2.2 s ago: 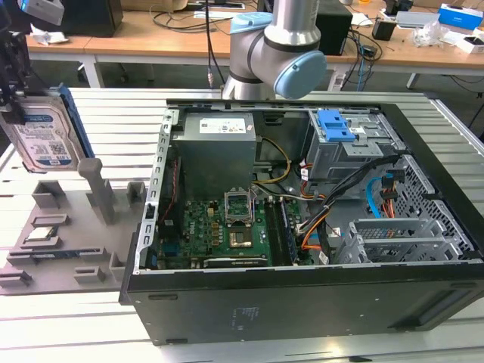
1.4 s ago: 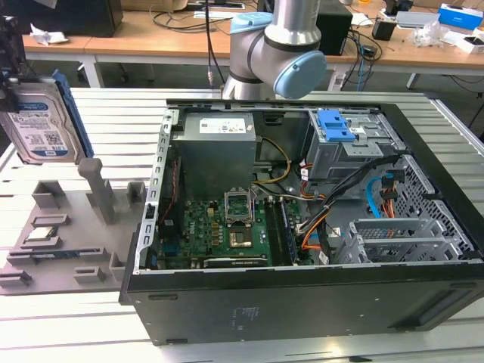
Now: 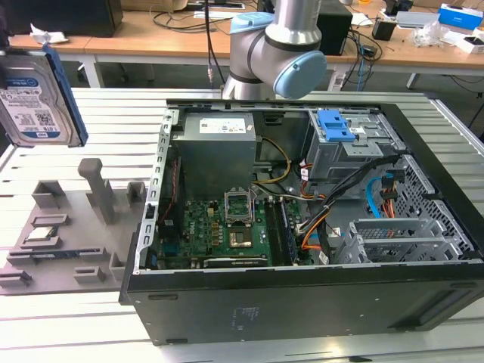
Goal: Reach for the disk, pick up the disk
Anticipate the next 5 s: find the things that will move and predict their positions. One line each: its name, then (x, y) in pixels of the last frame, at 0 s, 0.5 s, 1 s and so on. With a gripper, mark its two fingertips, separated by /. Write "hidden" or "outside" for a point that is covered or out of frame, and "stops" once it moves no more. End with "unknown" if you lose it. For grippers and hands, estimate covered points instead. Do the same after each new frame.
hard disk in blue caddy: (32, 99) (28, 91) (25, 83) (22, 74) (18, 64) (15, 55) (11, 47) (8, 39) (5, 30) (2, 20) (1, 11)

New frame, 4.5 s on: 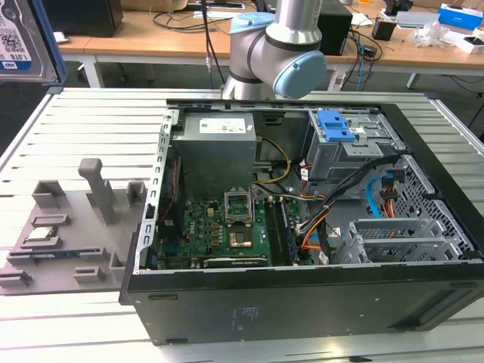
hard disk in blue caddy: (2, 20) (1, 11) (0, 3) (0, 0) (0, 0) (0, 0) (0, 0) (16, 0) (34, 0) (55, 0) (77, 0)

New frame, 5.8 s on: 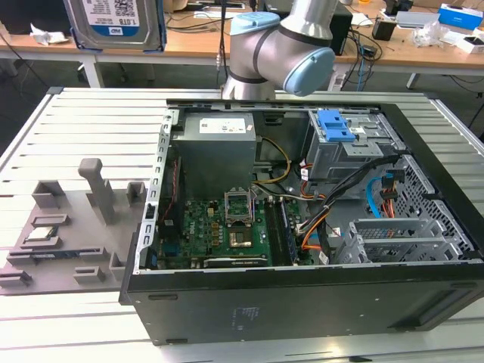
hard disk in blue caddy: (110, 0) (129, 0) (148, 0) (168, 0) (189, 0) (209, 0) (228, 0) (249, 0) (269, 0) (285, 0) (300, 0)

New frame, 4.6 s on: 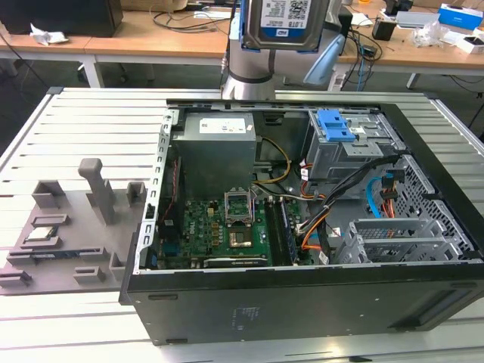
hard disk in blue caddy: (288, 0) (304, 0) (320, 0) (333, 0) (344, 0) (354, 0) (364, 2) (375, 4) (384, 7) (391, 9) (397, 13)

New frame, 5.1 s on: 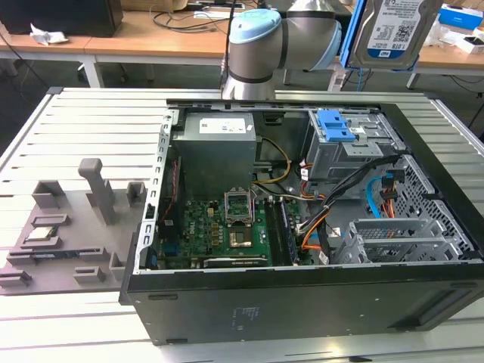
hard disk in blue caddy: (398, 14) (400, 15) (403, 18) (406, 21) (409, 24) (412, 27) (416, 30) (420, 35) (425, 39) (430, 44) (437, 50)
black robot gripper: outside outside outside outside outside outside (418, 2)/(412, 0) (423, 6)/(416, 1) (429, 10)/(422, 4) (436, 15)/(429, 8) (444, 21)/(436, 13)

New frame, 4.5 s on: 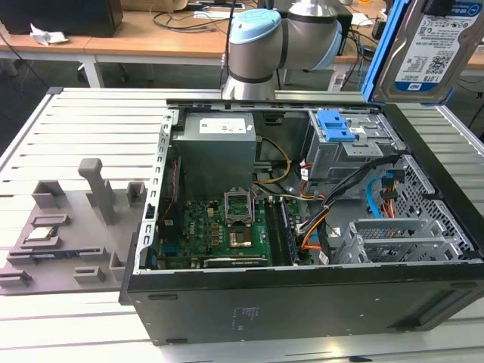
hard disk in blue caddy: (430, 44) (437, 50) (443, 56) (450, 62) (456, 68) (463, 74) (470, 80) (478, 88) (482, 103) (482, 116) (482, 124)
black robot gripper: (436, 15)/(429, 8) (444, 21)/(436, 13) (452, 26)/(443, 19) (460, 32)/(451, 24) (467, 38)/(458, 29) (475, 44)/(465, 35) (482, 50)/(473, 41) outside outside outside outside

